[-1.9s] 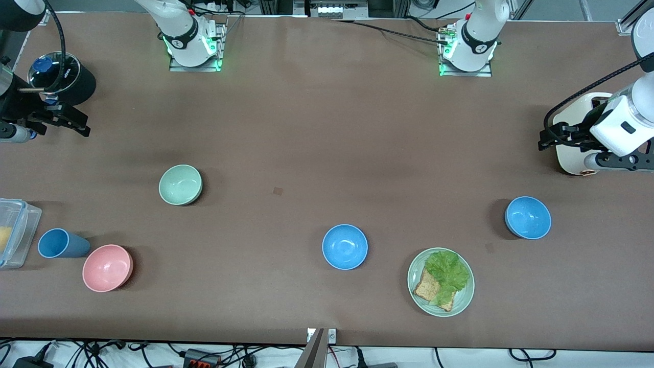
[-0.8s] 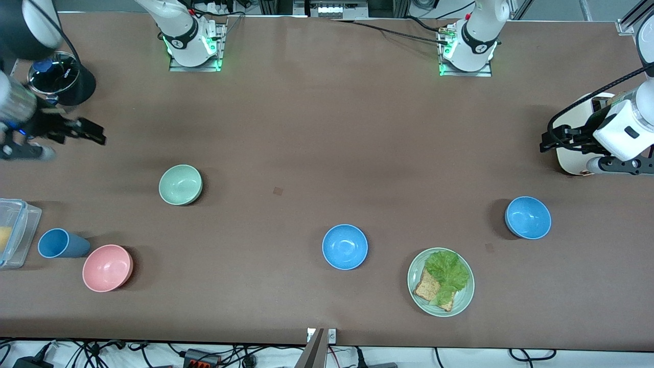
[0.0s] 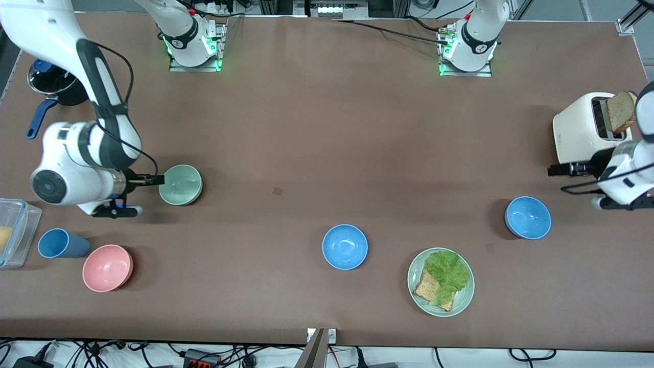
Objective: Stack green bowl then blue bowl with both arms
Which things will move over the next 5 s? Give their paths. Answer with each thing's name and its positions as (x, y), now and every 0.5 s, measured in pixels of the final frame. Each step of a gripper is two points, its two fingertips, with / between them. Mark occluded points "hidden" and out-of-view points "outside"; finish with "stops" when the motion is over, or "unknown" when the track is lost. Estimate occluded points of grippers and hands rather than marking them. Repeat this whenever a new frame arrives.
green bowl: (181, 185) (181, 185) (194, 185) (249, 170) (306, 154) (318, 154) (325, 154) stops
blue bowl: (528, 218) (528, 218) (528, 218) (529, 216) (529, 215) (524, 206) (520, 187) (483, 159) (422, 154) (367, 162) (329, 162)
robot's left gripper: (549, 172)/(582, 170) (543, 202)/(573, 202) (538, 215)/(563, 214) (540, 216)/(552, 216) (547, 217)/(548, 217) (541, 212)/(542, 212) (536, 192)/(537, 192) (513, 151)/(515, 151) (445, 140)/(447, 139) (382, 148)/(383, 146) (341, 147)/(342, 146)
robot's right gripper: (132, 178)/(160, 178) (155, 182)/(173, 183) (174, 184)/(175, 184) (252, 176)/(253, 176) (288, 158)/(289, 158) (305, 156)/(308, 156) (266, 176)/(289, 176) (165, 196)/(196, 202) (91, 193)/(126, 198) (70, 190)/(104, 195) (25, 177)/(65, 180)

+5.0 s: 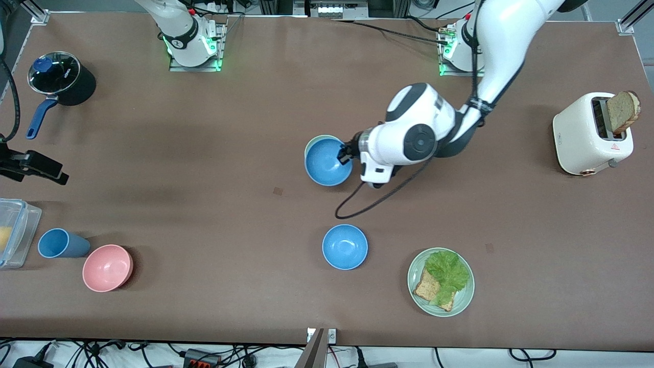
blue bowl: (329, 163) (321, 153) stops
robot's left gripper: (341, 147)/(343, 146) (334, 141)/(335, 140) (335, 136)/(336, 135) (336, 138)/(338, 137) (338, 138)/(339, 137) (337, 142)/(342, 138) (348, 143)/(354, 138) (369, 144)/(377, 138) (422, 153)/(442, 142) (467, 163)/(500, 152) (523, 149)/(562, 147)
robot's right gripper: (25, 177)/(65, 180) (25, 159)/(66, 162) (42, 133)/(82, 134) (49, 128)/(88, 129) stops

